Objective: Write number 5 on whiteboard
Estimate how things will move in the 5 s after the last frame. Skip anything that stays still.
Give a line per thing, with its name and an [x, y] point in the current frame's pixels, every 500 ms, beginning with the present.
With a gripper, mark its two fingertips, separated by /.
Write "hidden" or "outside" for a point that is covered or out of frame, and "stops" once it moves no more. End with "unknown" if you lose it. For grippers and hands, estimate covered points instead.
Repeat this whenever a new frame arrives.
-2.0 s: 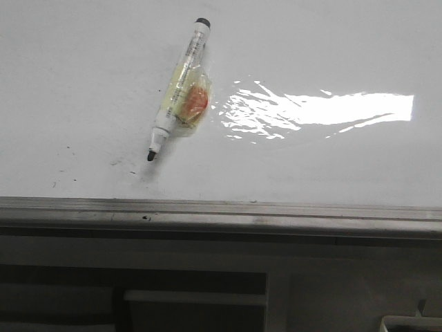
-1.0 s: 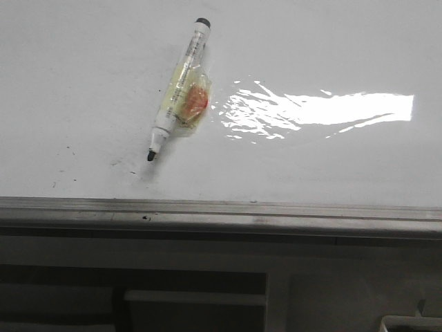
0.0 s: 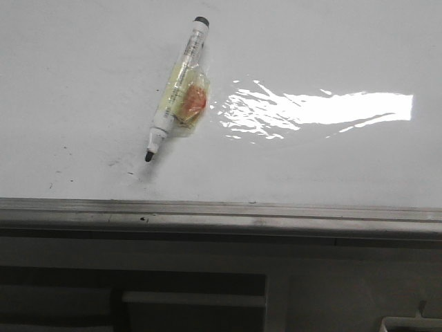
white marker with taped red magnet: [178, 90] [178, 90] [178, 90] [179, 90] [185, 96] [215, 127] [244, 132] [248, 122] [250, 119] [253, 110] [250, 116]
left gripper: outside outside [177, 107]/[130, 6] [179, 129]/[155, 53] [169, 159]/[165, 107] [159, 205]/[149, 164] [178, 216]/[171, 170] [183, 204]/[176, 158] [185, 201]/[178, 155] [190, 194]/[182, 148] [187, 202]/[179, 155]
right gripper: outside outside outside outside outside outside [323, 104]/[329, 58] [223, 128]/[237, 95] [226, 102]/[244, 77] [223, 137]/[236, 96] [239, 130]/[250, 94]

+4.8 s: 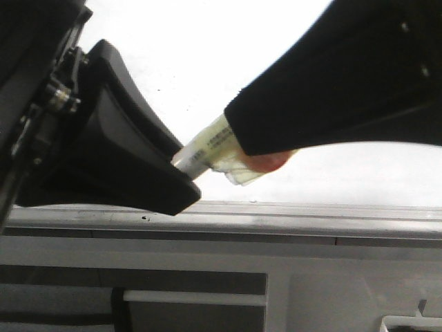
white marker with taped red magnet: [251, 115] [247, 118] [260, 76] [272, 35] [284, 6] [293, 25] [303, 44] [299, 69] [325, 75] [327, 110] [327, 78]
right gripper: [237, 131]/[249, 95] [242, 127]/[253, 93] outside outside outside outside [298, 38]/[301, 17] [295, 62]/[298, 41] [323, 67]/[326, 44] [327, 106]/[330, 82] [326, 72]/[329, 48]

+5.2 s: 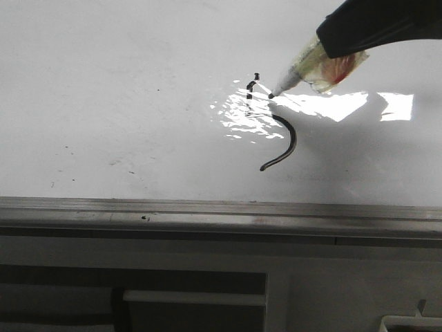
white marker with taped red magnet: [328, 54] [310, 50] [302, 50] [320, 42] [350, 32] [313, 47] [268, 66] [233, 77] [229, 70] [225, 66] [217, 50]
left gripper: outside outside outside outside outside outside outside [206, 113]/[204, 66] [212, 134]/[196, 77] [214, 133]/[197, 78] [223, 117]/[203, 68]
right gripper: [325, 46]/[329, 22] [306, 43]/[309, 20] [298, 44]/[301, 21] [318, 35]/[321, 14] [351, 22]/[354, 3] [311, 38]/[313, 11] [261, 58]/[261, 21] [225, 71]/[224, 27] [223, 71]/[224, 26] [222, 75]/[224, 31] outside

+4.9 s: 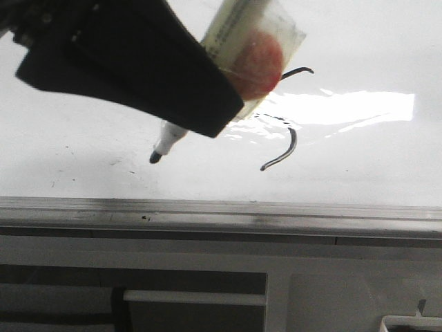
white marker with taped red magnet: [222, 48] [202, 54] [182, 60] [171, 70] [166, 82] [161, 94] [159, 99] [159, 100] [159, 103] stops
left gripper: [227, 119]/[204, 73] [213, 111]/[202, 54] [199, 104]/[201, 36] [191, 107]/[198, 35] [186, 116]/[193, 45] [181, 126]/[188, 55] [186, 128]/[189, 53] [182, 115]/[175, 39] [121, 61]/[94, 11] outside outside

